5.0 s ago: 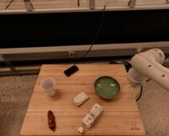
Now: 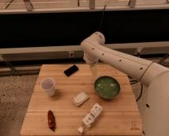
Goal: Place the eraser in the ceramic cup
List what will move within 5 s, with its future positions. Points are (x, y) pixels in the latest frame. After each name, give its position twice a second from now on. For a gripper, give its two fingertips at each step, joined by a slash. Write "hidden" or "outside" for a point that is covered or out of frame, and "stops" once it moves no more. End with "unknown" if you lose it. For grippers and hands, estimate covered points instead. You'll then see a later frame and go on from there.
robot's right gripper: (93, 75)/(84, 61) (91, 74)/(81, 60) (89, 73)/(80, 60) (86, 71)/(77, 59) (84, 71)/(74, 59) (82, 70)/(72, 59) (80, 71)/(69, 61) (79, 73)/(67, 63) (78, 75)/(67, 67) (78, 76)/(66, 69) (77, 77)/(65, 69)

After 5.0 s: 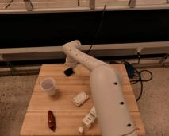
robot's right gripper: (77, 77)/(65, 69) (76, 77)/(64, 70) (75, 78)/(63, 71) (75, 78)/(63, 71) (75, 78)/(63, 71) (75, 78)/(62, 72) (75, 79)/(62, 72) (75, 79)/(62, 72) stops

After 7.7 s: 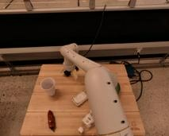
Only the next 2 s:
robot's right gripper: (74, 81)/(61, 75) (74, 81)/(61, 75) (74, 78)/(61, 73) (75, 77)/(63, 72) (76, 77)/(64, 71)

